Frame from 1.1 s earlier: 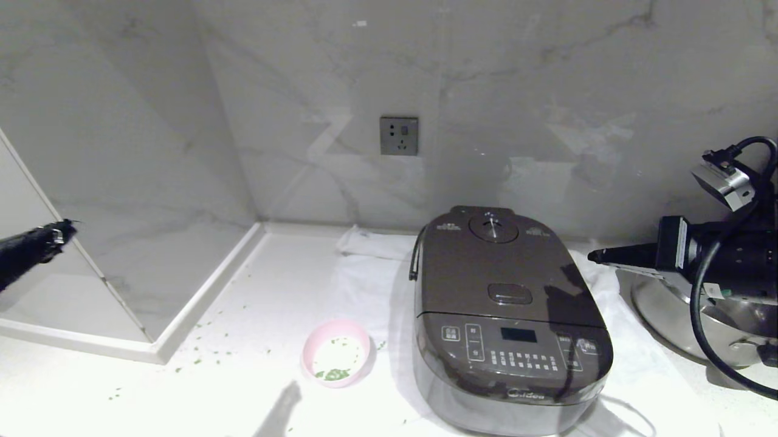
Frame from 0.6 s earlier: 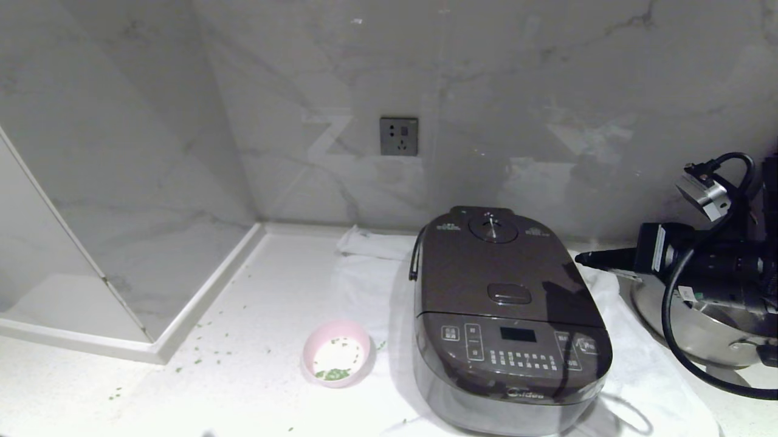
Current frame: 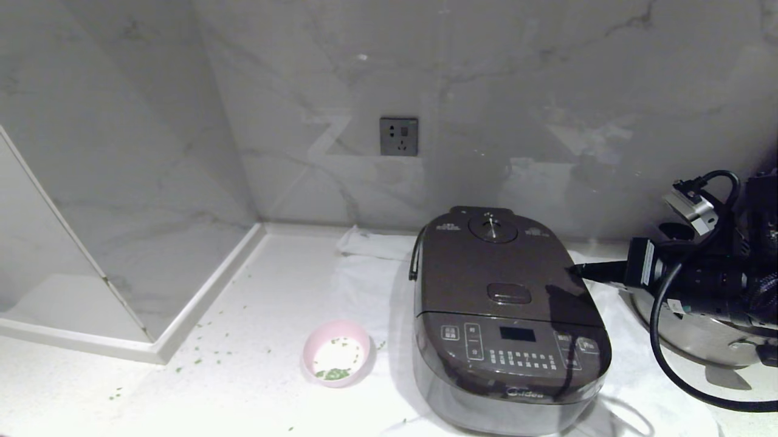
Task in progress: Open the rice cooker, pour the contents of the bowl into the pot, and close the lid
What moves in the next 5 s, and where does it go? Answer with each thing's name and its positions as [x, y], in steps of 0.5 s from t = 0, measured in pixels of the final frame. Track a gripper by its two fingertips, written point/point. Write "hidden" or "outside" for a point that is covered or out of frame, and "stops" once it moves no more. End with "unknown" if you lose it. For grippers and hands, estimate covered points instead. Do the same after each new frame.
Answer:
robot's right gripper: [576, 267]/[577, 267] [568, 280]/[569, 280] [538, 306]/[539, 306] [547, 332]/[547, 332] [569, 343]/[570, 344] [582, 347]/[583, 347] [592, 340]/[593, 340] [580, 342]/[581, 342] [577, 355]/[578, 355] [588, 340]/[589, 340] [634, 322]/[635, 323]

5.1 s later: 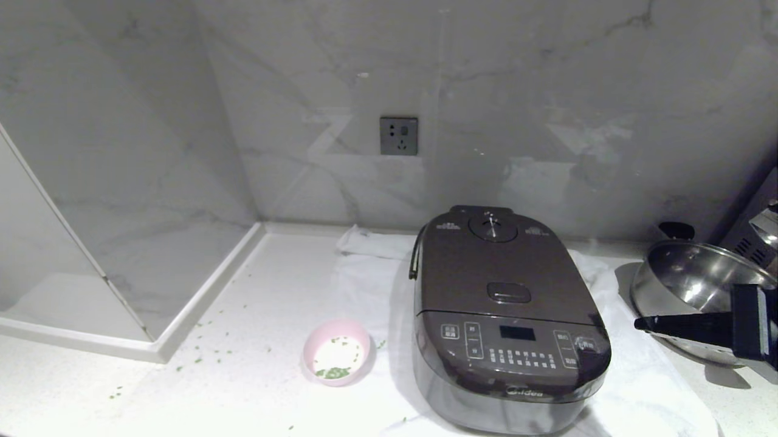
robot's right gripper: [638, 322]/[639, 323] [712, 316]/[713, 317] outside outside outside outside outside stops

